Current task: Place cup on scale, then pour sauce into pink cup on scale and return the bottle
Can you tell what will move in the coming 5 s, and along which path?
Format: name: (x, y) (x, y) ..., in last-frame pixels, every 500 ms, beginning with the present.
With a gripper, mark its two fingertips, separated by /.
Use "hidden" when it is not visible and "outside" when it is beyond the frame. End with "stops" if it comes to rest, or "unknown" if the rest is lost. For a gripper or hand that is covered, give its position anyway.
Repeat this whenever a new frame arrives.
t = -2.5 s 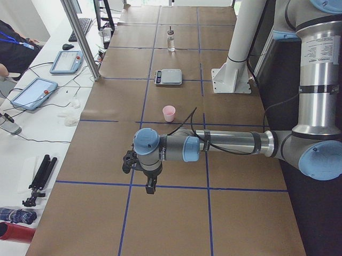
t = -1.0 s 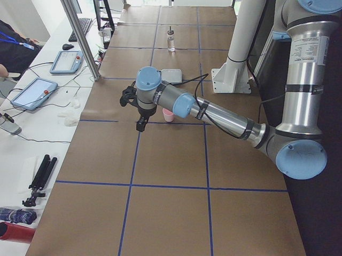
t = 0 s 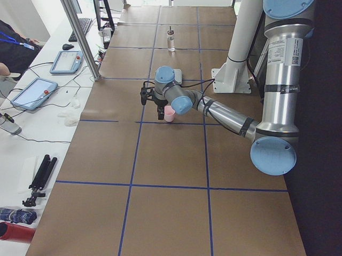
pink cup: (169, 113) (169, 113) (169, 113) (169, 113) (169, 113) (167, 99) (166, 83) (165, 71) (166, 64) (166, 65) (167, 67)
robot's left gripper: (160, 119)/(160, 105) (169, 119)/(167, 107) (171, 121)/(169, 109) (172, 121)/(170, 110) (171, 120)/(170, 113) (170, 112)/(170, 112) (168, 91)/(168, 91) (167, 71)/(167, 71) (169, 66)/(169, 65) (168, 68)/(168, 67) (171, 71)/(170, 70)
robot's right gripper: (173, 2)/outside (173, 2)/outside (173, 1)/outside (172, 1)/outside (172, 1)/outside outside outside (175, 1)/outside (179, 6)/(180, 3) (184, 14)/(185, 10) (184, 15)/(186, 11)

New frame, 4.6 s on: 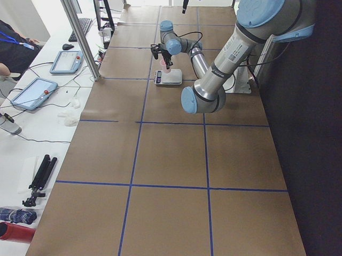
robot's left gripper: (168, 69)/(168, 69) (171, 71)/(171, 71) (171, 71)/(171, 71) (172, 72)/(171, 72) (172, 74)/(171, 72) (173, 73)/(170, 65) (171, 69)/(167, 60) (168, 73)/(166, 63) (168, 78)/(167, 68) (166, 87)/(167, 76) (160, 99)/(163, 88)
robot's right gripper: (184, 14)/(185, 10) (185, 15)/(186, 11) (185, 17)/(186, 12) (186, 20)/(187, 15) (186, 21)/(187, 16) (187, 23)/(188, 17) (189, 28)/(189, 22) (187, 33)/(187, 26) (181, 40)/(181, 34) (179, 40)/(178, 34) (178, 43)/(177, 37)

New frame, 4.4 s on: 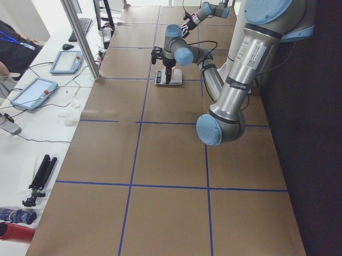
clear glass sauce bottle: hidden hidden hidden (170, 41) (170, 41) (170, 41) (170, 39) (168, 38) (165, 36) (162, 37) (161, 38)
robot's left gripper: (167, 84)/(168, 73) (162, 95)/(164, 85) (156, 104)/(161, 94) (155, 106)/(160, 95) (155, 106)/(160, 96) (155, 106)/(160, 96) (155, 106)/(160, 96) (153, 108)/(158, 97) (147, 117)/(155, 107) (138, 135)/(150, 125) (133, 160)/(146, 148)
robot's right gripper: (179, 40)/(179, 34) (178, 42)/(177, 36) (178, 45)/(176, 38) (176, 45)/(174, 38) (172, 46)/(171, 39) (171, 45)/(170, 39) (169, 45)/(168, 40) (167, 43)/(166, 38) (164, 42)/(162, 36) (162, 41)/(159, 34) (161, 44)/(158, 36)

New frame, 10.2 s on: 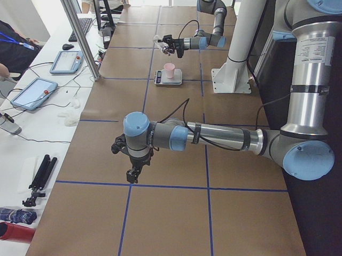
clear glass sauce bottle: (162, 45) (162, 46) (161, 47) (160, 44) (158, 41) (158, 38) (159, 36) (159, 34) (160, 35) (161, 36) (162, 37)
robot's left gripper: (136, 181)/(148, 165) (135, 179)/(147, 163) (134, 176)/(146, 161) (133, 173)/(145, 158) (132, 172)/(144, 157) (131, 170)/(144, 155) stops
robot's right gripper: (160, 49)/(158, 42) (160, 51)/(158, 43) (160, 53)/(158, 45) (158, 51)/(156, 43) (157, 47)/(155, 39) (155, 44)/(155, 37) (157, 41)/(158, 36) (158, 38)/(158, 33) (158, 38)/(159, 33) (159, 39)/(161, 35) (160, 41)/(162, 37)

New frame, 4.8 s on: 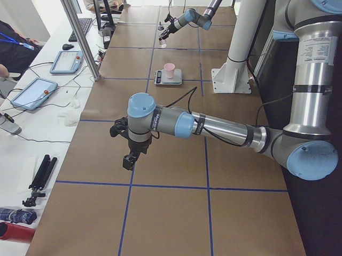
robot's left gripper: (131, 169)/(144, 154) (131, 169)/(144, 154) (131, 169)/(144, 154) (131, 169)/(143, 154) (130, 170)/(143, 155) (130, 170)/(143, 155) (131, 171)/(143, 156) (131, 171)/(144, 156) (133, 175)/(145, 160) (144, 186)/(154, 168) (150, 188)/(159, 170)
robot's right gripper: (160, 40)/(161, 36) (161, 42)/(163, 38) (163, 44)/(164, 39) (164, 44)/(165, 38) (167, 43)/(168, 37) (174, 41)/(175, 34) (181, 32)/(181, 24) (180, 26)/(179, 17) (174, 15)/(172, 8) (169, 6)/(166, 1) (169, 4)/outside

